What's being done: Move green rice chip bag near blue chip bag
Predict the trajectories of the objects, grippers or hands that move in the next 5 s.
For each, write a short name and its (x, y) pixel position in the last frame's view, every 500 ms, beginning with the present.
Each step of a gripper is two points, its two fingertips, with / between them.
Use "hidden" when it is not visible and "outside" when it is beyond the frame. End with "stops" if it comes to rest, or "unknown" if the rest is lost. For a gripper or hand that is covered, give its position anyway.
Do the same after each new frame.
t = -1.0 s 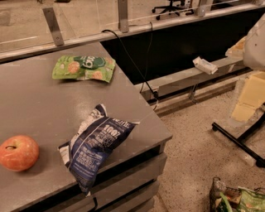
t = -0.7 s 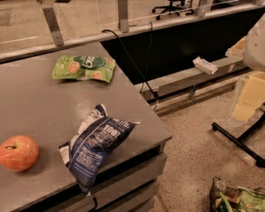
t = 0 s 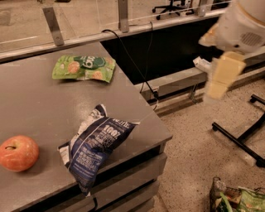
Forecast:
green rice chip bag: (84, 69) (84, 69) (84, 69) (84, 69) (84, 69) (83, 68) (82, 69) (83, 68) (87, 68) (99, 74) (107, 85)
robot gripper with yellow fingers: (210, 102)/(200, 42) (155, 73)/(149, 23) (117, 68)/(116, 20) (95, 73)/(97, 30) (91, 78)/(95, 43) (88, 80)/(94, 51) (87, 79)/(92, 59) (89, 76)/(91, 63) (94, 72)/(95, 60) (106, 73)/(105, 61) (116, 81)/(113, 69)

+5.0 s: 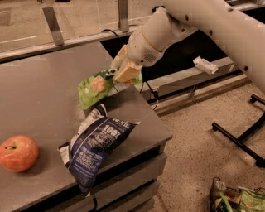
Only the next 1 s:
green rice chip bag: (107, 85) (106, 93) (106, 97)
robot gripper with yellow fingers: (116, 81)/(113, 69) (116, 89)/(112, 76) (116, 93)/(112, 79)

